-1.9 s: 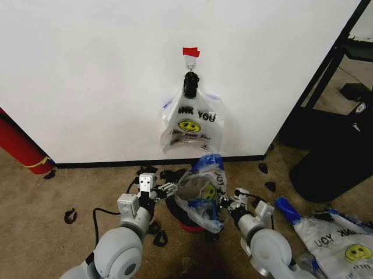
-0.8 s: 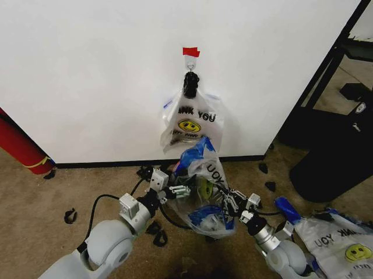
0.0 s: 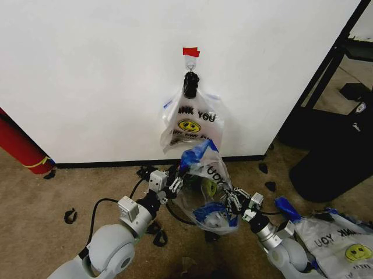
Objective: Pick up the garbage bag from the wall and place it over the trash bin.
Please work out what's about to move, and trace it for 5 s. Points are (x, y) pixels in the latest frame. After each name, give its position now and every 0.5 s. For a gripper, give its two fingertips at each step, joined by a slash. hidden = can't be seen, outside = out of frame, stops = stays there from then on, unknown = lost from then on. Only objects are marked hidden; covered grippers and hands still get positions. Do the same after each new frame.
translucent smiley garbage bag with blue handles: (205, 188) (206, 188) (204, 188) (201, 188) (204, 181) (209, 174) (202, 182) (195, 192) (196, 189) (196, 186) (196, 181)
red and black trash bin: (196, 191) (198, 189) (199, 190) (200, 190) (204, 182) (210, 176) (205, 181) (197, 186) (197, 184) stops
robot's left gripper: (179, 164)/(187, 168) (182, 163)/(183, 163) (159, 158)/(160, 158) (162, 159)/(162, 159) (158, 153)/(166, 159) (142, 168)/(164, 173) (196, 192)/(212, 221) (194, 200)/(207, 215) (199, 210)/(204, 217) (202, 219)/(202, 219) (184, 223)/(184, 223)
robot's right gripper: (221, 180)/(221, 181) (221, 180)/(221, 180) (227, 177)/(227, 177) (228, 176)/(228, 176) (228, 175)/(228, 176) (237, 166)/(237, 166) (228, 172)/(228, 172) (217, 180)/(217, 180) (217, 178)/(217, 178) (224, 172)/(224, 172) (227, 170)/(227, 170)

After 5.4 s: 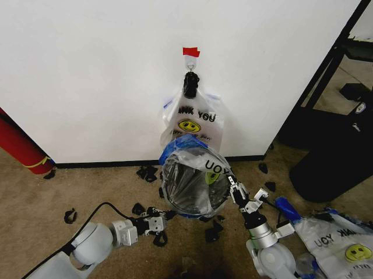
translucent smiley garbage bag with blue handles: (195, 177) (188, 178) (194, 173) (199, 169) (203, 169) (197, 172) (192, 174) (191, 176) (192, 178) (189, 181) (192, 182)
red and black trash bin: (196, 182) (189, 184) (195, 179) (200, 172) (205, 173) (199, 176) (195, 178) (194, 180) (195, 182) (192, 185) (190, 186)
robot's left gripper: (176, 212)/(176, 212) (171, 207)/(171, 207) (167, 203)/(169, 210) (167, 212)/(167, 236) (139, 156)/(157, 173) (157, 174)/(178, 177) (155, 181)/(174, 181) (162, 181)/(169, 180) (168, 180)/(169, 180) (164, 181)/(165, 181) (159, 181)/(159, 181)
robot's right gripper: (226, 169)/(226, 169) (222, 172)/(222, 172) (227, 168)/(227, 168) (231, 164)/(231, 164) (235, 164)/(235, 164) (231, 166)/(231, 166) (225, 169)/(225, 169) (223, 172)/(223, 172) (224, 172)/(224, 172) (224, 173)/(218, 178) (233, 177)/(221, 189)

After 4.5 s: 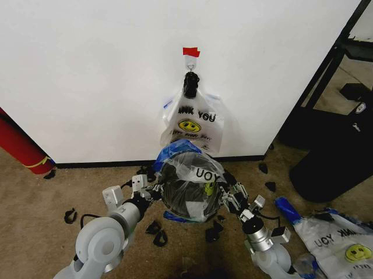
translucent smiley garbage bag with blue handles: (189, 181) (192, 182) (196, 184) (198, 185) (200, 188) (203, 197) (203, 196) (207, 197) (210, 198) (213, 201) (194, 196)
red and black trash bin: (192, 185) (190, 186) (190, 188) (191, 187) (192, 188) (195, 193) (196, 190) (200, 190) (205, 192) (211, 199) (193, 195)
robot's left gripper: (164, 181)/(165, 181) (159, 181)/(159, 181) (161, 181)/(162, 181) (159, 179)/(159, 179) (166, 175)/(167, 175) (170, 178)/(171, 179) (173, 174)/(174, 175) (178, 173)/(179, 174) (181, 174)/(181, 174) (190, 181)/(190, 182) (170, 176)/(171, 177)
robot's right gripper: (224, 173)/(218, 178) (233, 177)/(221, 189) (244, 171)/(241, 178) (249, 172)/(254, 180) (260, 156)/(265, 161) (241, 174)/(243, 187) (241, 178)/(242, 184) (235, 184)/(236, 189) (236, 185)/(236, 185) (239, 172)/(239, 172) (256, 157)/(251, 158)

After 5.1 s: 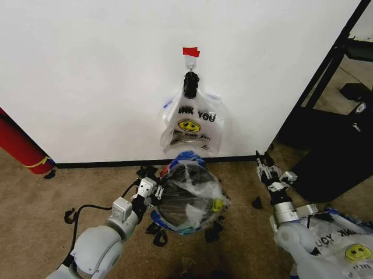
translucent smiley garbage bag with blue handles: (189, 194) (182, 191) (184, 185) (192, 184) (199, 193) (203, 196) (202, 195) (199, 194) (201, 194) (209, 196) (218, 197)
red and black trash bin: (188, 194) (182, 189) (182, 182) (188, 180) (196, 186) (200, 189) (199, 188) (197, 187) (198, 186) (205, 186) (213, 186)
robot's left gripper: (166, 176)/(167, 177) (161, 174)/(162, 174) (163, 170)/(164, 170) (171, 168)/(172, 169) (182, 176)/(183, 177) (187, 178)/(188, 179) (188, 178)/(189, 179) (177, 174)/(177, 175) (182, 173)/(182, 174) (189, 176)/(190, 176) (198, 181)/(199, 182)
robot's right gripper: (264, 154)/(257, 154) (216, 177)/(202, 190) (204, 196)/(200, 203) (201, 189)/(201, 189) (186, 178)/(185, 178) (181, 176)/(181, 177) (188, 178)/(188, 178) (194, 185)/(194, 185) (198, 182)/(197, 182) (186, 179)/(186, 179) (185, 176)/(185, 176)

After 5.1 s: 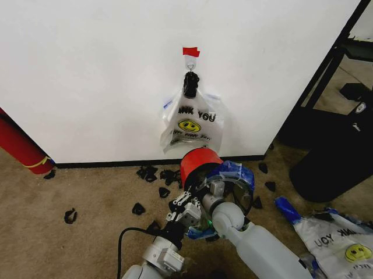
translucent smiley garbage bag with blue handles: (220, 198) (205, 198) (195, 196) (193, 194) (193, 193) (192, 193) (195, 190) (200, 192) (208, 194) (194, 192) (187, 185)
red and black trash bin: (216, 187) (204, 192) (196, 194) (195, 192) (195, 191) (194, 190) (194, 188) (200, 189) (205, 190) (192, 190) (186, 183)
robot's left gripper: (198, 182)/(199, 182) (180, 179)/(181, 180) (174, 179)/(175, 179) (174, 175)/(175, 175) (175, 174)/(176, 174) (176, 174)/(177, 174) (180, 171)/(181, 171) (182, 172)/(183, 172) (188, 170)/(189, 171) (174, 171)/(175, 172) (165, 166)/(166, 166)
robot's right gripper: (184, 175)/(184, 175) (188, 180)/(188, 180) (197, 178)/(197, 180) (226, 157)/(220, 159) (225, 165)/(219, 167) (218, 167)/(217, 168) (220, 165)/(220, 165) (225, 161)/(225, 161) (227, 162)/(227, 162) (243, 156)/(238, 157) (212, 195)/(205, 219)

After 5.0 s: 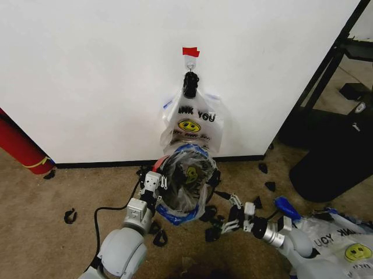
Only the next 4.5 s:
translucent smiley garbage bag with blue handles: (187, 184) (188, 188) (190, 188) (191, 187) (190, 188) (192, 189) (195, 189) (191, 188) (191, 187) (193, 183)
red and black trash bin: (186, 183) (186, 185) (189, 186) (189, 185) (188, 185) (191, 185) (194, 185) (190, 185) (191, 184) (192, 181)
robot's left gripper: (165, 165)/(166, 166) (166, 169)/(167, 169) (169, 168)/(170, 169) (169, 168)/(170, 168) (169, 169)/(169, 169) (168, 166)/(169, 166) (173, 169)/(174, 169) (171, 169)/(172, 170) (167, 168)/(168, 168) (169, 164)/(170, 164)
robot's right gripper: (214, 194)/(208, 216) (201, 202)/(205, 230) (188, 210)/(196, 231) (188, 218)/(192, 229) (194, 224)/(194, 224) (196, 236)/(196, 236) (207, 224)/(207, 224) (206, 224)/(206, 227) (228, 172)/(220, 183) (239, 169)/(230, 158)

